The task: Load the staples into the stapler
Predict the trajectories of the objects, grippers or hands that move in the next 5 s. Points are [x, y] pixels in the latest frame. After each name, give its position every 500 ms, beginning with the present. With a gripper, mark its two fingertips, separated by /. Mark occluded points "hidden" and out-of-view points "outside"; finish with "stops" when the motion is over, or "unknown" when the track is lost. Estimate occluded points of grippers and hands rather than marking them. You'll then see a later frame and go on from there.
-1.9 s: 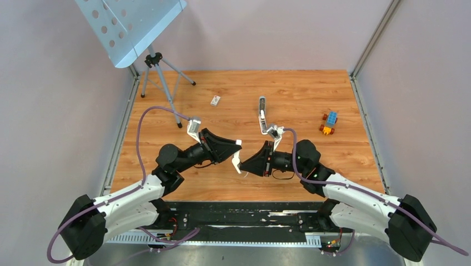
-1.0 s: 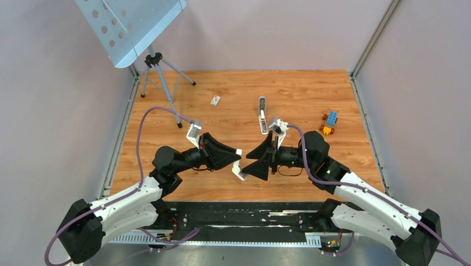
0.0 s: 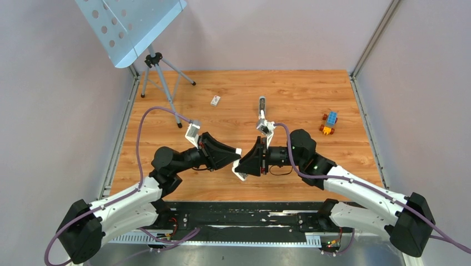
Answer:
small white stapler: [238, 165] [246, 159] [273, 136] [293, 128] [288, 123] stops
robot's left gripper: [240, 151]/[240, 154] [229, 141]/[235, 154] [208, 141]/[223, 154] [198, 147]/[215, 159] [194, 146]/[213, 157] [194, 147]/[212, 157] [191, 136]/[213, 143] [206, 115]/[225, 121] [209, 102]/[225, 105] [209, 99]/[224, 102] [212, 100]/[223, 101]
robot's right gripper: [235, 169]/[236, 165] [240, 165]/[242, 161] [272, 136]/[277, 135] [292, 129]/[297, 129] [284, 123]/[289, 124] [280, 121]/[296, 123] [280, 124]/[300, 126] [279, 136]/[298, 136] [278, 137]/[297, 136] stops

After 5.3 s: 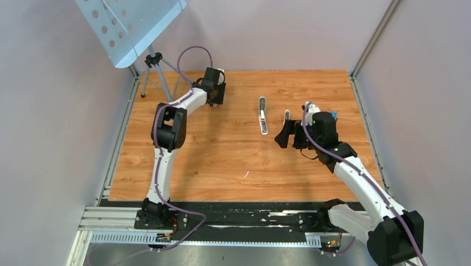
white staple box: [216, 101] [215, 102] [213, 110] [219, 125] hidden hidden [242, 176] [243, 176] hidden hidden [243, 177]
robot's left gripper: [212, 100]/[220, 101] [212, 100]/[218, 101] [209, 106]/[215, 107] [225, 129]/[230, 131] [235, 162]/[239, 166] [238, 169]/[246, 177] [235, 166]/[243, 171] [233, 169]/[241, 179] [237, 171]/[244, 180] [241, 172]/[245, 179] [241, 173]/[245, 179]
robot's right gripper: [276, 138]/[294, 137] [276, 137]/[295, 137] [276, 138]/[294, 137] [274, 142]/[291, 142] [274, 155]/[289, 156] [273, 168]/[286, 170] [266, 169]/[276, 170] [256, 165]/[260, 166] [250, 166]/[253, 167] [247, 169]/[250, 169] [246, 172]/[248, 172]

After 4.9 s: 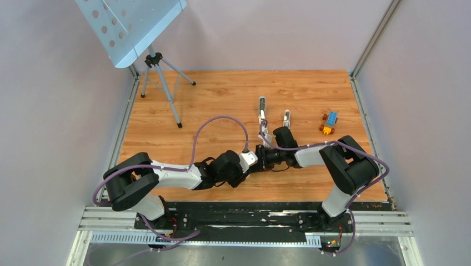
robot's left gripper: [241, 173]/[245, 179] [241, 173]/[245, 178] [241, 172]/[246, 179] [235, 168]/[244, 181] [229, 173]/[238, 186] [228, 175]/[236, 188] [232, 175]/[238, 185] stops

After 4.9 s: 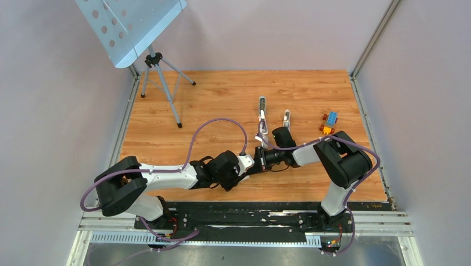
white staple box: [244, 177] [244, 177] [246, 176] [255, 172] [274, 164] [298, 161] [306, 162] hidden hidden hidden hidden
robot's left gripper: [233, 177]/[237, 184] [233, 178]/[236, 183] [233, 178]/[236, 183] [233, 178]/[236, 182] [231, 176]/[237, 183] [223, 165]/[232, 172] [217, 166]/[227, 170] [220, 170]/[227, 171] [224, 173]/[226, 174] [224, 176]/[226, 176] [213, 168]/[217, 168]
robot's right gripper: [246, 173]/[246, 173] [247, 173]/[247, 173] [249, 172]/[249, 172] [259, 168]/[259, 168] [276, 163]/[276, 163] [308, 158]/[308, 158] [312, 160]/[317, 165] [289, 164]/[296, 165] [255, 170]/[261, 169] [237, 175]/[241, 173] [233, 176]/[237, 174]

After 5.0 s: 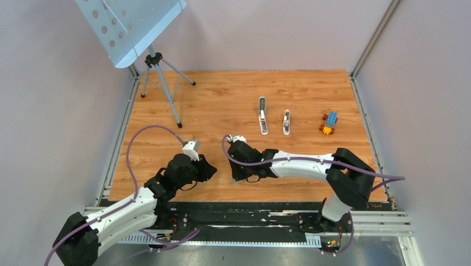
robot's right gripper: [233, 176]/[237, 174] [233, 178]/[237, 177] [234, 179]/[237, 177] [233, 179]/[237, 178] [233, 179]/[236, 178] [233, 179]/[236, 177] [234, 178]/[237, 177] [234, 178]/[237, 177] [234, 177]/[237, 176] [242, 168]/[245, 167] [266, 166]/[269, 166]

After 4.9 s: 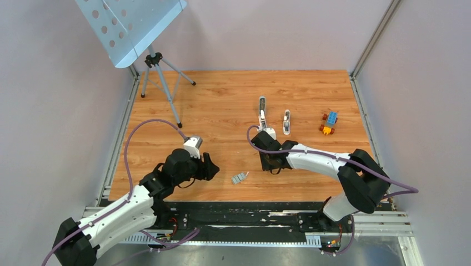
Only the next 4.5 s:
robot's left gripper: [208, 165]/[219, 168] [210, 157]/[223, 162] [206, 152]/[220, 159] [198, 149]/[212, 159] [195, 149]/[210, 159] stops
robot's right gripper: [265, 166]/[268, 165] [266, 167]/[271, 166] [267, 167]/[270, 167] [271, 160]/[273, 159] [285, 133]/[288, 133] [287, 130]/[290, 130] [286, 126]/[288, 126] stops

